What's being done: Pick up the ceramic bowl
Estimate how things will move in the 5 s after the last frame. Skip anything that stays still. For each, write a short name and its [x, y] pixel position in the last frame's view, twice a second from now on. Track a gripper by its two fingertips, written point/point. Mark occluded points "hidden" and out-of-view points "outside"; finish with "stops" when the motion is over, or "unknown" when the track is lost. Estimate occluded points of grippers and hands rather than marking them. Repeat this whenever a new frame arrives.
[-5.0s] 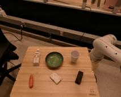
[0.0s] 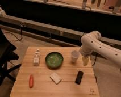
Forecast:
robot's right gripper: [84, 65]/[79, 53] [82, 65]/[77, 53] [82, 64]/[75, 52] [74, 62]/[63, 51] [70, 63]/[59, 54] [69, 65]/[59, 57] [69, 65]/[59, 56] [68, 66]/[58, 58] [68, 67]/[58, 59] [67, 67]/[57, 59] [67, 67]/[57, 60]

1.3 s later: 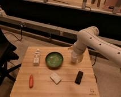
robot's right gripper: [78, 62]/[68, 51] [70, 63]/[59, 54] [69, 64]/[59, 55] [69, 65]/[59, 57] [68, 66]/[58, 58] [68, 66]/[58, 58] [68, 67]/[58, 59] [67, 67]/[57, 60] [66, 67]/[56, 60] [66, 67]/[56, 60] [65, 67]/[55, 60]

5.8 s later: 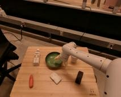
green ceramic bowl: [54, 60] [54, 60] [54, 60] [54, 60] [53, 60] [53, 60] [54, 59] [55, 58] [55, 57] [56, 56] [57, 55]
robot's right gripper: [65, 67]/[55, 61] [65, 67]/[55, 61] [63, 66]/[57, 62] [60, 64]/[60, 64] [61, 63]/[60, 63] [62, 62]/[61, 62] [62, 61]/[62, 61] [63, 60]/[63, 60] [64, 60]/[64, 59] [65, 59]/[65, 58] [66, 58]/[65, 57]

